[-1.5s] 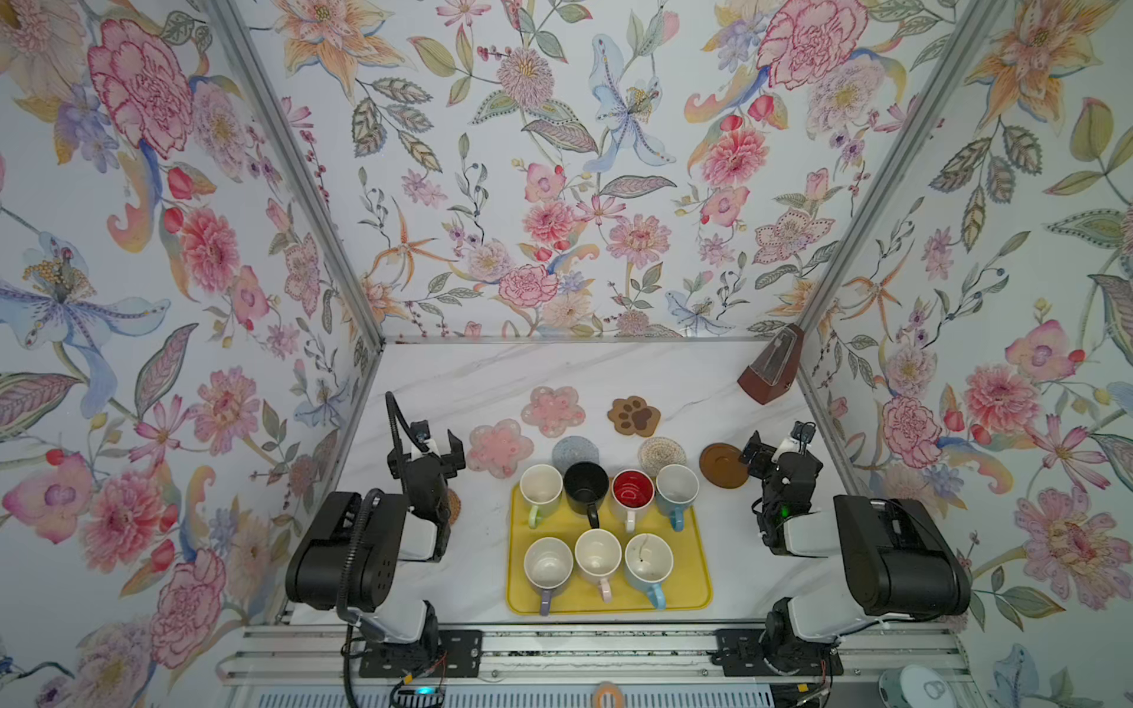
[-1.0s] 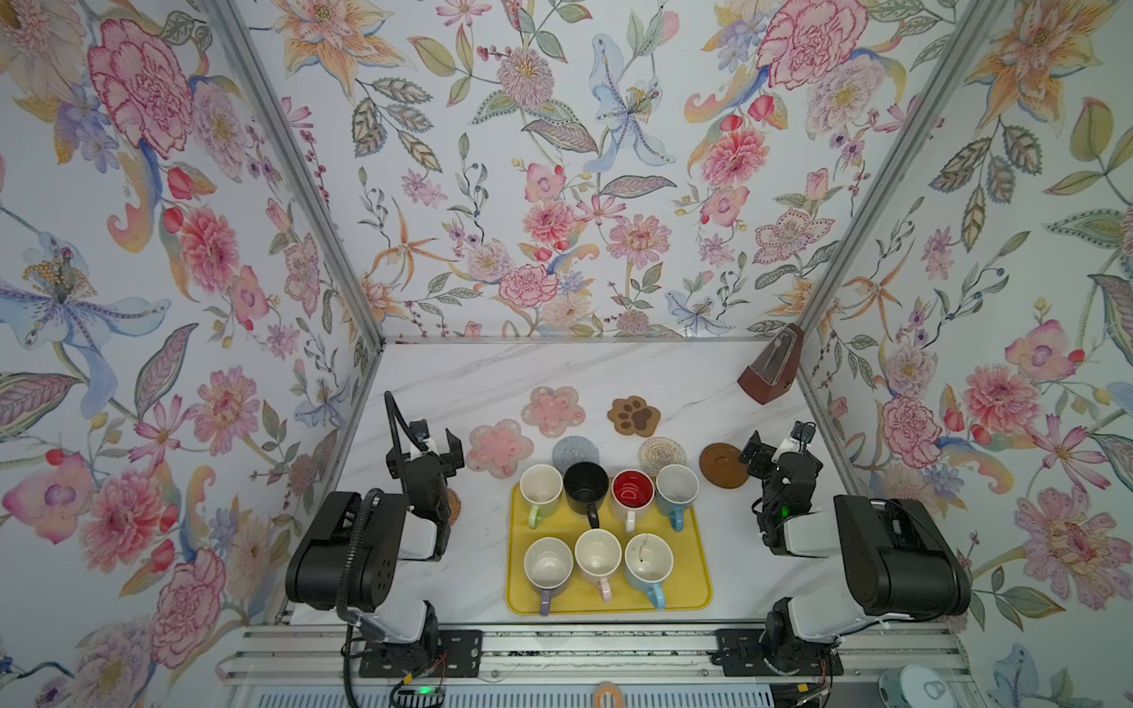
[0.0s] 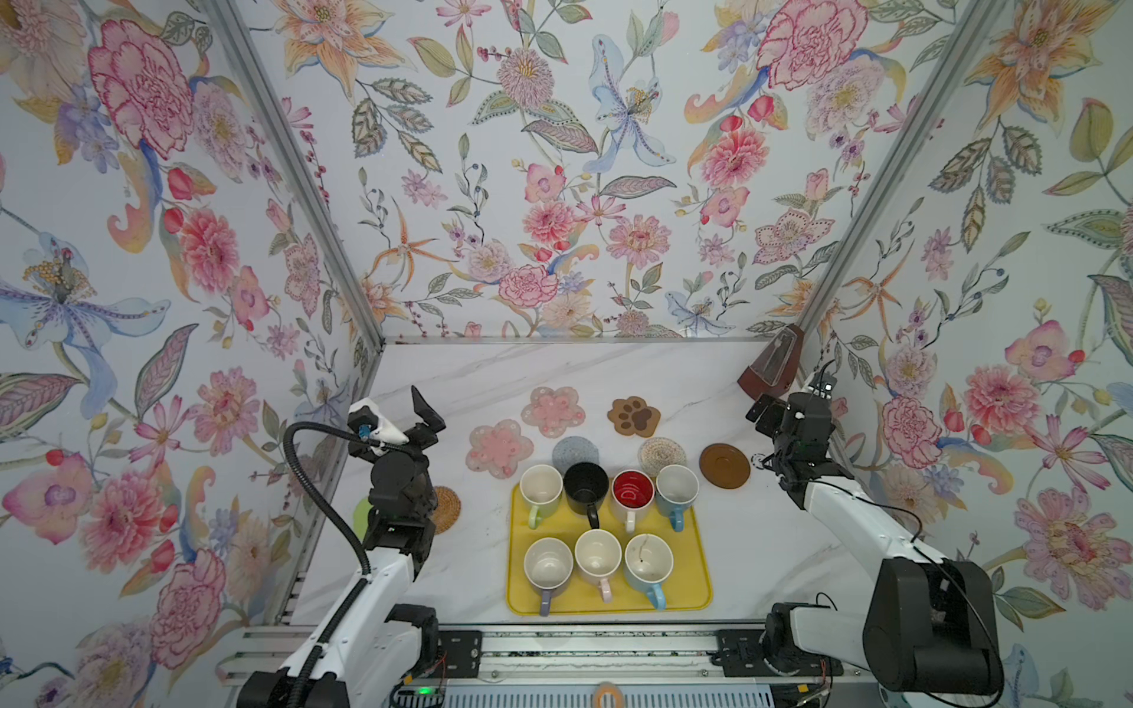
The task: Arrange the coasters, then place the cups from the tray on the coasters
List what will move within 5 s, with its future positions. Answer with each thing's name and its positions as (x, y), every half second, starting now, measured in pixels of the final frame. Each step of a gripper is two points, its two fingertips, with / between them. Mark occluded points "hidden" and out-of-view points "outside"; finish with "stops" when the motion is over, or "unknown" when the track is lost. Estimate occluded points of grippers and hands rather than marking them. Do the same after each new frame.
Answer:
round brown wooden coaster: (724, 466) (724, 466) (724, 466) (723, 460) (721, 450) (717, 439) stops
left gripper: (363, 402)/(413, 386) (364, 406)/(414, 393) (364, 411)/(415, 399) (365, 413)/(416, 403) (365, 415)/(416, 405) (365, 416)/(416, 407) (365, 418)/(416, 409) (365, 421)/(416, 412) stops
right gripper: (761, 395)/(797, 398) (747, 422)/(766, 430) (733, 449)/(735, 462) (728, 454)/(723, 468) (728, 442)/(723, 457) (726, 427)/(722, 441) (717, 412)/(712, 432) (701, 421)/(696, 439) (697, 411)/(693, 430) (674, 396)/(671, 416) (640, 390)/(639, 409)

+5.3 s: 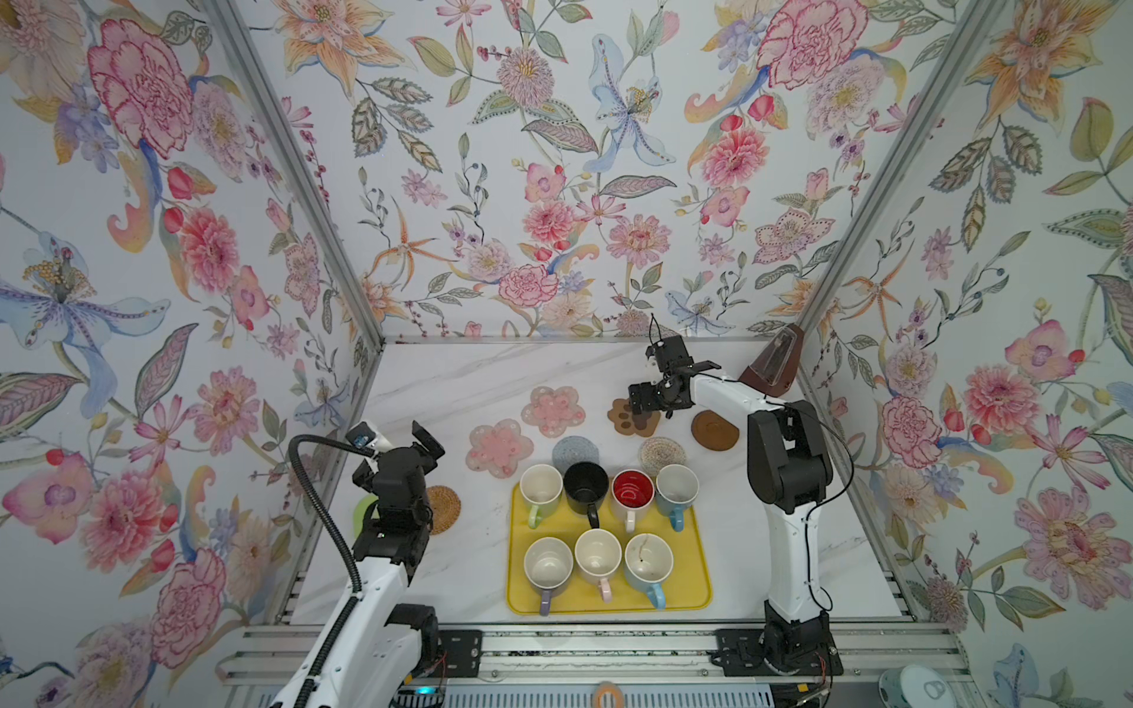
brown paw-shaped coaster: (634, 416) (634, 416) (634, 416) (631, 417) (630, 418) (630, 418) (630, 418) (630, 418) (638, 419) (649, 419) (658, 418)
right gripper: (632, 393)/(632, 412) (630, 395)/(630, 414) (628, 396)/(628, 416) (627, 404)/(627, 423) (621, 404)/(625, 425) (603, 404)/(611, 425) (593, 404)/(602, 426) (586, 405)/(597, 427) (598, 399)/(607, 420) (618, 393)/(623, 414) (631, 392)/(635, 413)

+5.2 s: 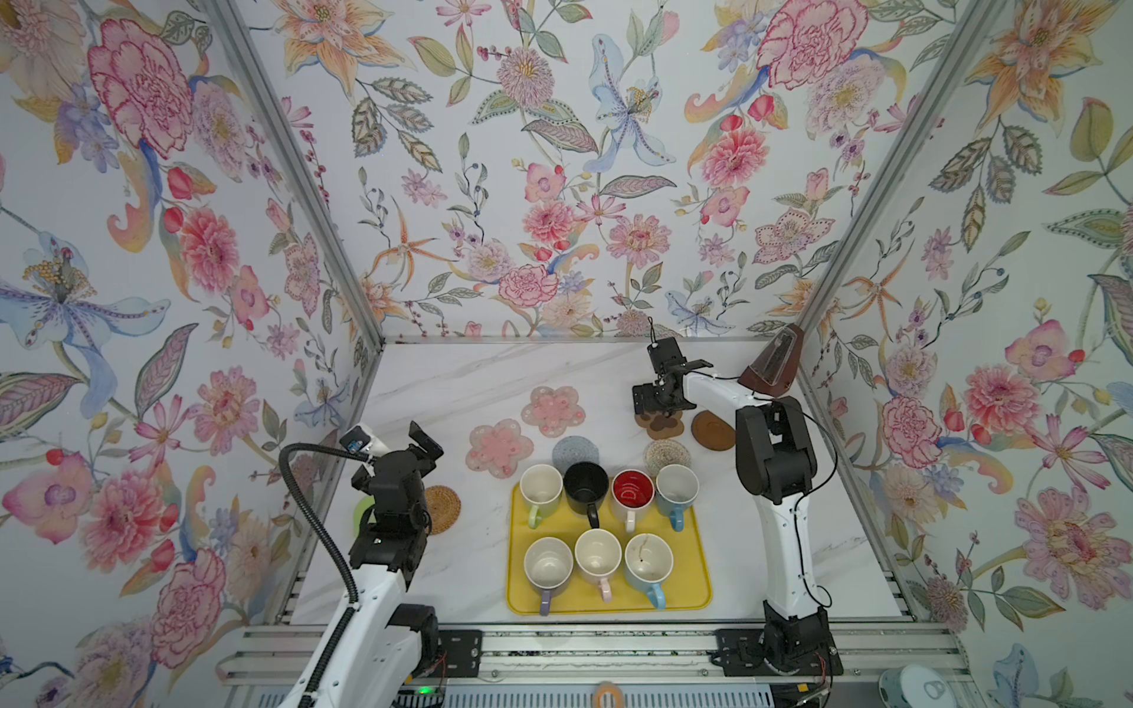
left gripper: (359, 428)/(413, 421) (372, 430)/(425, 423) (390, 414)/(437, 407) stops
right gripper: (634, 393)/(637, 414) (644, 386)/(646, 407) (687, 416)/(683, 437) (684, 434)/(679, 453) (681, 433)/(675, 453) (676, 432)/(670, 452) (663, 422)/(659, 443) (657, 410)/(657, 431) (657, 421)/(658, 443) (651, 425)/(653, 448) (643, 418)/(646, 439)

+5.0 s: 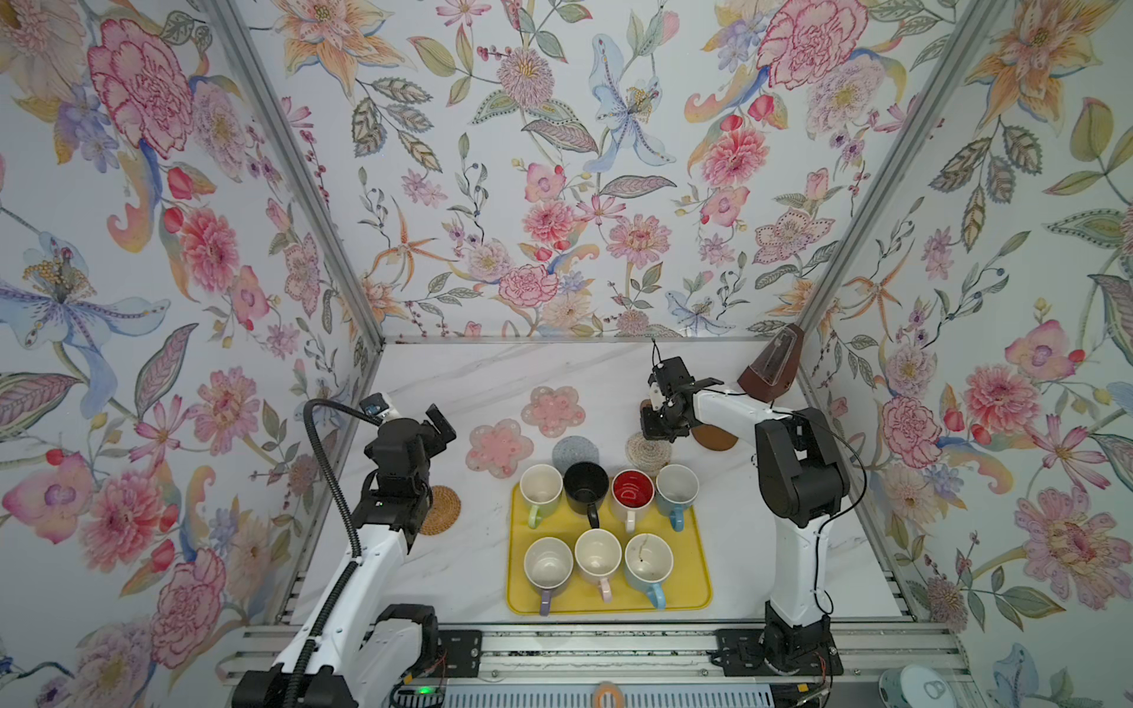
round cream woven coaster: (648, 450) (632, 437) (630, 432) (628, 428) (627, 425) (625, 424) stops
right gripper: (643, 418)/(646, 439) (621, 405)/(625, 427) (624, 406)/(628, 428) (627, 407)/(632, 429) (626, 408)/(630, 431) (619, 411)/(624, 433) (616, 404)/(620, 425) (620, 388)/(622, 410) (666, 370)/(664, 391) stops

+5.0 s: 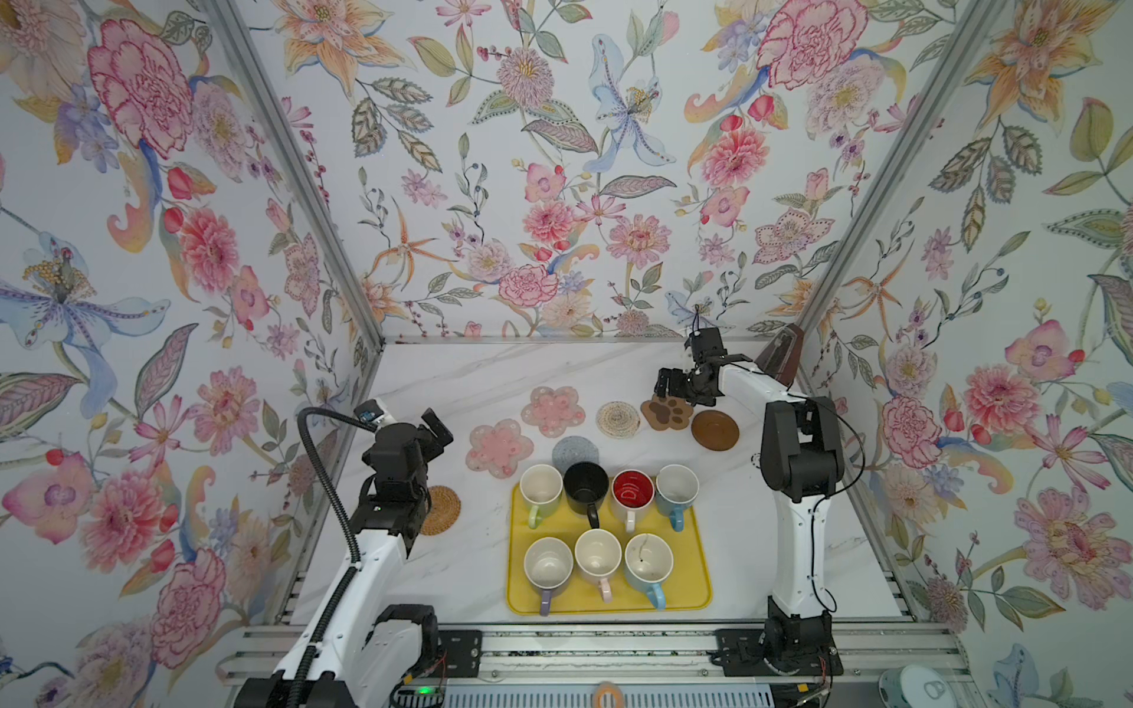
left gripper: (386, 414)/(430, 407) (386, 414)/(430, 407) (386, 414)/(430, 408) (386, 414)/(430, 409) (387, 414)/(432, 409) (402, 407)/(444, 402) (454, 378)/(485, 374) (499, 380)/(528, 373) (528, 389)/(556, 381) (539, 393)/(564, 384) (540, 398)/(565, 389)
right gripper: (660, 375)/(657, 396) (651, 377)/(648, 398) (638, 377)/(637, 398) (628, 380)/(629, 401) (624, 385)/(627, 406) (631, 384)/(634, 406) (662, 369)/(663, 395) (686, 392)/(686, 421) (695, 421)/(695, 450) (701, 430)/(699, 459) (705, 432)/(701, 460)

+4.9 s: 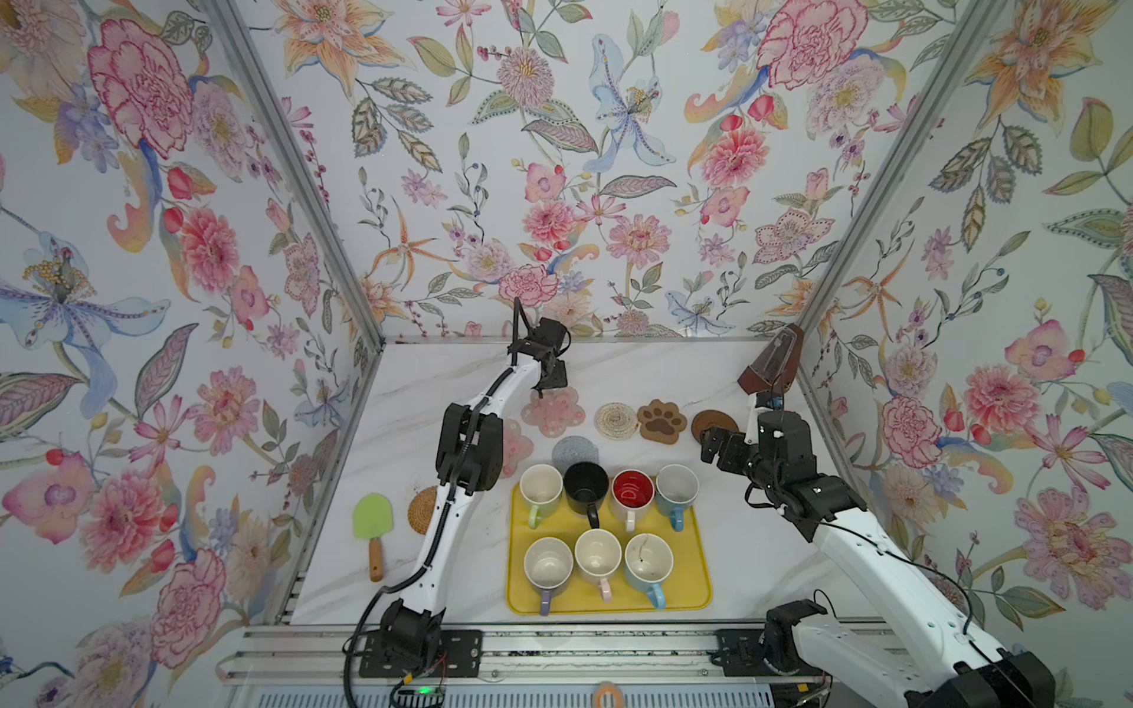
left gripper: (540, 396)/(565, 388) (540, 402)/(565, 393) (540, 409)/(566, 400) (541, 414)/(570, 405) (538, 417)/(570, 408) (524, 428)/(556, 415) (526, 433)/(556, 421) (527, 431)/(557, 420) stops

